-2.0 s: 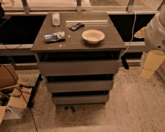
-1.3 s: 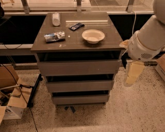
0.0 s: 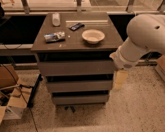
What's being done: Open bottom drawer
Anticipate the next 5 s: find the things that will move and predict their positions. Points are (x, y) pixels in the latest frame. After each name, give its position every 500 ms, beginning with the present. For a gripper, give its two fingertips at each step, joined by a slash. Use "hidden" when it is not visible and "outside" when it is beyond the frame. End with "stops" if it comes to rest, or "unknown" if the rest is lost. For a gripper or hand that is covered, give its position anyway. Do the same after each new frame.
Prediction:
robot gripper: (110, 56)/(115, 90) (109, 60)/(112, 92) (108, 64)/(109, 95) (107, 69)/(106, 97) (108, 73)/(103, 99) (108, 77)/(101, 100) (107, 79)/(100, 103) (105, 85)/(98, 107) (102, 90)/(97, 112) (101, 92)/(96, 113) (101, 93)/(97, 114)

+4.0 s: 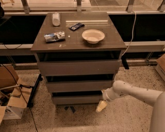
grey drawer: (80, 97) (80, 97) (80, 97) (80, 97) (80, 97) (80, 97) (80, 97) (80, 97) (80, 99) stops
robot gripper: (102, 90)/(97, 112) (101, 92)/(96, 113) (101, 93)/(97, 114) (102, 94)/(98, 114) (104, 93)/(98, 111) (102, 92)/(96, 109) (100, 92)/(95, 106) (98, 94)/(95, 102) (97, 96)/(96, 102) (96, 98)/(96, 102) (96, 98)/(95, 102)

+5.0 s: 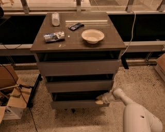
grey drawer: (80, 100) (80, 100) (80, 101) (80, 102) (80, 103) (80, 105) (80, 106) stops
robot gripper: (96, 98)/(95, 102) (98, 97)/(95, 108) (99, 98)/(95, 109) (100, 100)/(96, 109) (100, 102)/(96, 112) (101, 104)/(96, 116) (103, 106)/(98, 119) (105, 106)/(99, 119) (105, 106)/(99, 117) (104, 107)/(100, 114) (104, 108)/(101, 114)

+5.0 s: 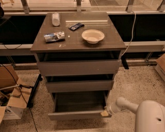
grey drawer: (80, 107) (80, 107) (80, 107) (80, 108) (80, 108) (80, 108) (80, 108) (80, 108) (81, 109) (81, 111) (81, 113)
robot gripper: (104, 108)/(101, 114) (104, 107)/(101, 114) (100, 109)/(98, 115) (95, 113)/(94, 116) (93, 114)/(92, 118) (93, 113)/(92, 121) (94, 107)/(94, 127) (93, 108)/(93, 126) (93, 113)/(93, 124) (94, 117)/(94, 124) (95, 119)/(95, 127)

